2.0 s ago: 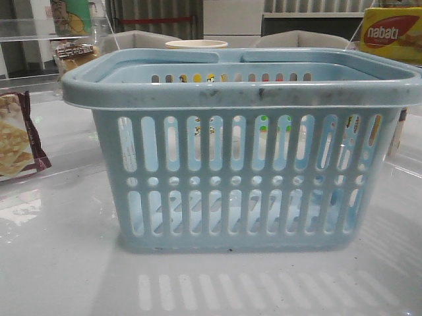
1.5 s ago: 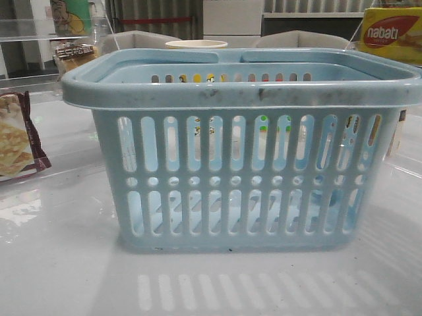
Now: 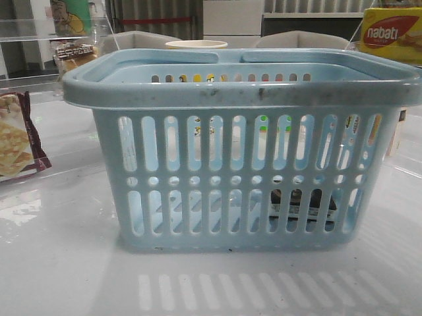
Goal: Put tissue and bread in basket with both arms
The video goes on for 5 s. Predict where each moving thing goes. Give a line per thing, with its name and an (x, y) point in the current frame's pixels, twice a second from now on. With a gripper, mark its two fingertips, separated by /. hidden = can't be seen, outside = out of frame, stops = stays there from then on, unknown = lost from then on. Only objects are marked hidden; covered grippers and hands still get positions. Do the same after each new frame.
bread in clear wrapper: (76, 61) (76, 61) (76, 61) (76, 61) (76, 61) (59, 19) (167, 14) (185, 106) (193, 166) stops
robot's left gripper: outside outside outside (27, 33)/(65, 34) (55, 67)/(76, 67) (43, 6)/(51, 6) outside (185, 51)/(204, 51) outside outside outside

